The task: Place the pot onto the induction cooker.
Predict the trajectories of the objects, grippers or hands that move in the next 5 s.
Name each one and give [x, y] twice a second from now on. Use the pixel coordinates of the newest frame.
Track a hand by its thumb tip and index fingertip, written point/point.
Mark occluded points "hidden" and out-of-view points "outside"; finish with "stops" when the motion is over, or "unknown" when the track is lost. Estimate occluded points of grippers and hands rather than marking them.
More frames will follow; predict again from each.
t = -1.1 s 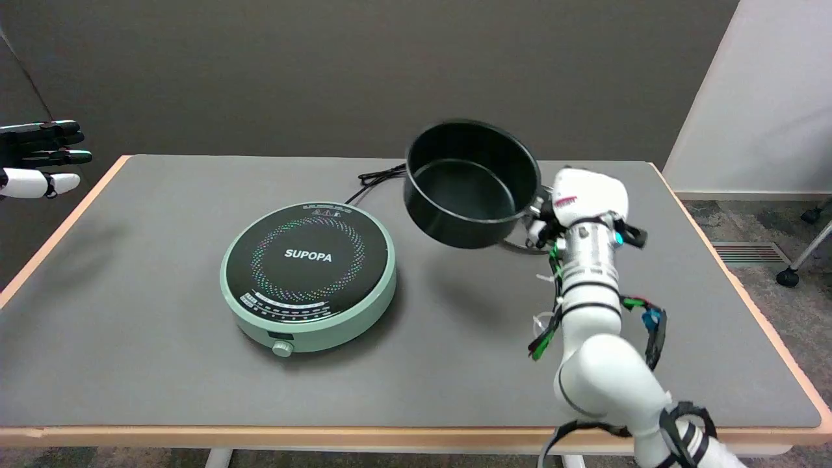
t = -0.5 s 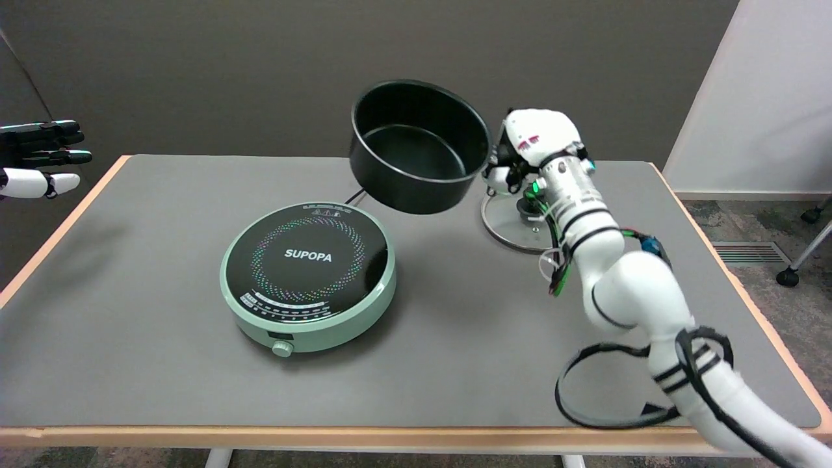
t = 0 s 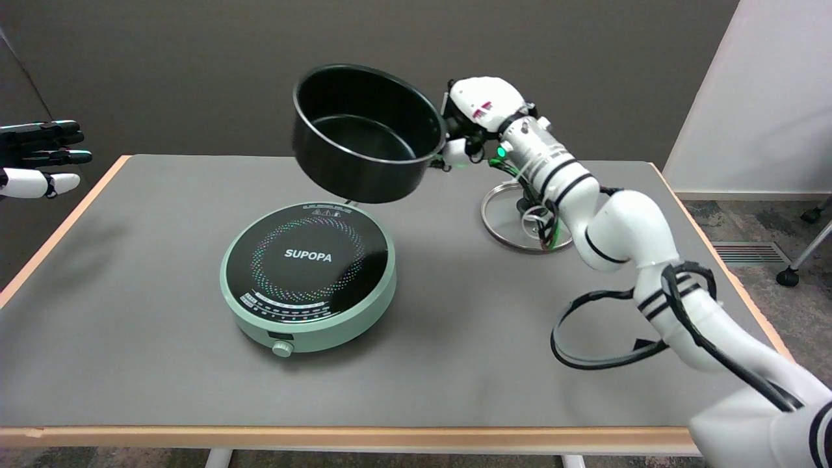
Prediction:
black saucepan: [372, 133] [346, 156] [321, 179] [309, 196] [301, 207] [290, 221] [290, 231] [294, 236] stops
right robot hand: [445, 153]/[452, 134] [420, 169]/[427, 151] [395, 185]/[402, 169] [384, 200]/[390, 184] [377, 212]/[381, 197] [368, 227]/[372, 211] [367, 236]/[371, 220] [369, 241]/[373, 225] [371, 243]/[374, 226] stops

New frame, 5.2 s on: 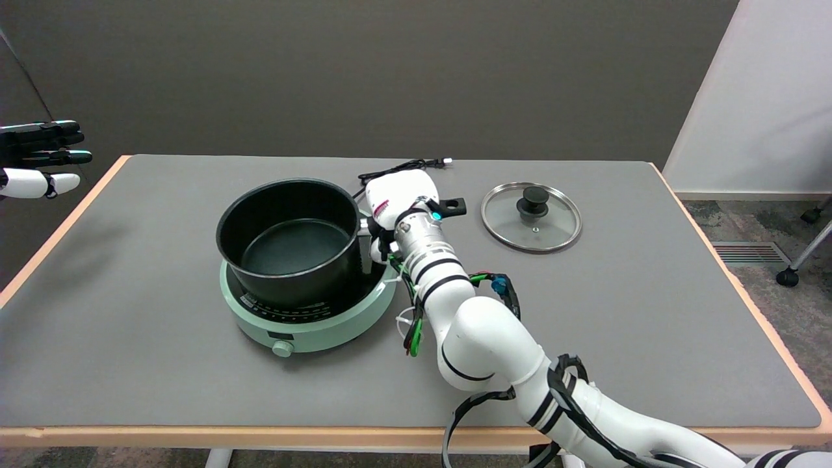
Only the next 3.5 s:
right robot hand: [373, 251]/[373, 226] [380, 254]/[374, 202] [388, 257]/[374, 178] [395, 260]/[374, 153] [428, 258]/[409, 121] [482, 247]/[475, 99] [518, 237]/[522, 87] [536, 231]/[546, 81]

